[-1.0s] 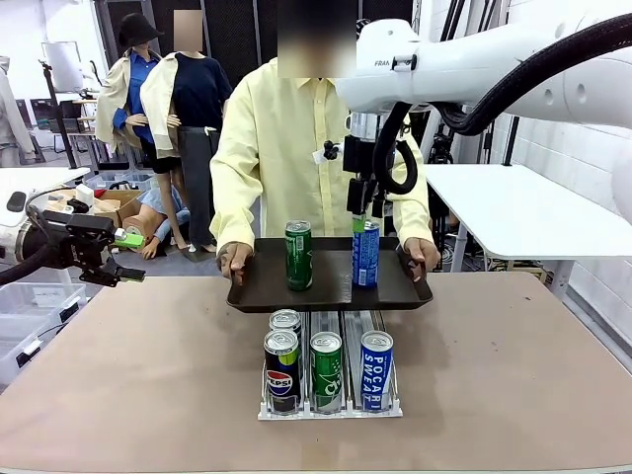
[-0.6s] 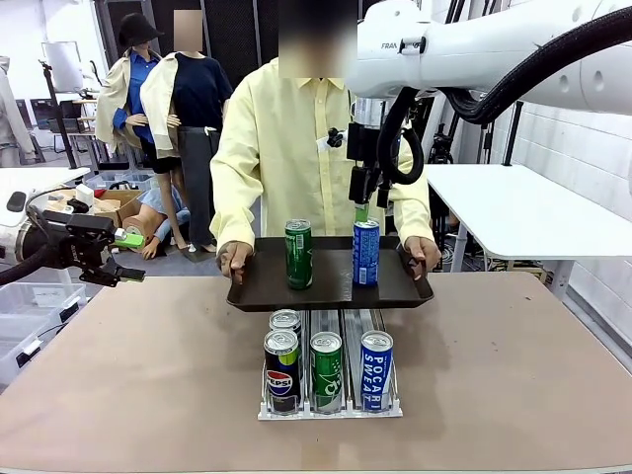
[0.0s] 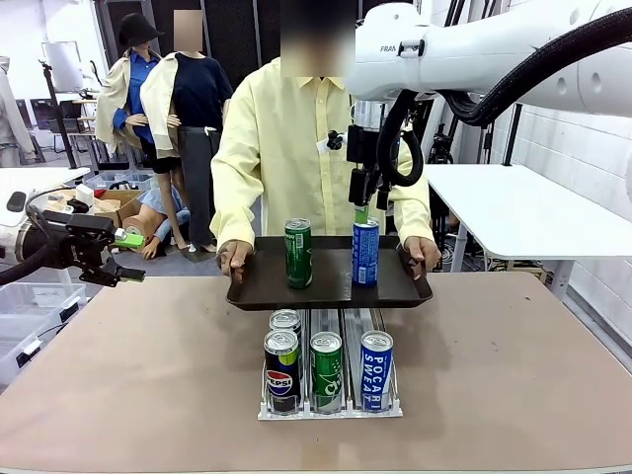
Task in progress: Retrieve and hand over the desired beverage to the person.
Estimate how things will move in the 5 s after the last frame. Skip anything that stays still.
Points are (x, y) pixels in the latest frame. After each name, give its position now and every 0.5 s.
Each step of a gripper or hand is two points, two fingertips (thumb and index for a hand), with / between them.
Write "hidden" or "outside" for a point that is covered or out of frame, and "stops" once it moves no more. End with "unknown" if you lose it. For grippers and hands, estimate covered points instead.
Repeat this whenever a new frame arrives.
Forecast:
dark brown tray: (328, 272) (328, 272) (329, 271) (340, 246) (374, 205) (410, 187) (442, 185) (474, 183) (493, 187) (503, 195) (503, 195)
green soda can: (298, 254) (299, 254) (299, 253) (310, 226) (352, 186) (399, 171) (440, 172) (480, 173) (504, 177) (516, 185) (516, 185)
blue Pocari Sweat can: (365, 252) (365, 252) (365, 251) (374, 225) (404, 183) (433, 166) (454, 166) (475, 166) (491, 170) (503, 178) (503, 178)
hand on the left: (235, 266)/(239, 280) (236, 266)/(240, 280) (237, 265)/(241, 279) (250, 239)/(253, 252) (298, 201)/(302, 214) (359, 188)/(364, 199) (417, 189)/(421, 198) (475, 189)/(479, 196) (508, 195)/(510, 201) (523, 204)/(524, 209) (515, 201)/(513, 209)
hand on the right: (419, 258)/(415, 276) (420, 258)/(415, 276) (421, 257)/(416, 276) (427, 234)/(424, 250) (438, 188)/(438, 202) (448, 167)/(449, 179) (458, 166)/(459, 175) (467, 165)/(468, 172) outside outside outside
robot's right gripper: (382, 208)/(361, 221) (382, 208)/(361, 221) (383, 206)/(362, 218) (410, 193)/(385, 194) (452, 203)/(429, 190) (484, 231)/(469, 206) (497, 253)/(489, 226) (506, 268)/(503, 246) stops

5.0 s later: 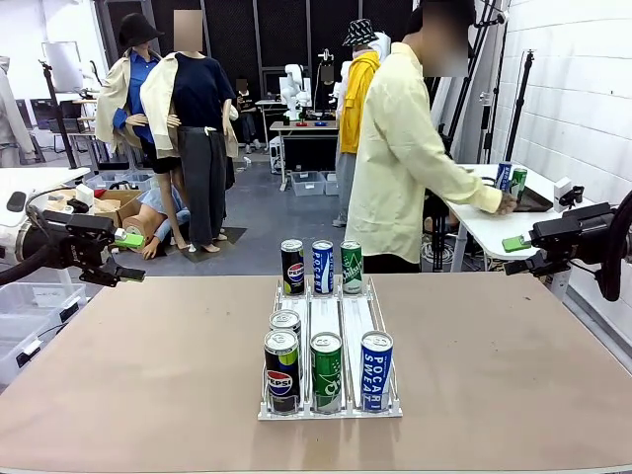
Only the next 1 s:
hand on the left: (515, 201)/(513, 209) (457, 219)/(451, 229) (421, 259)/(417, 267)

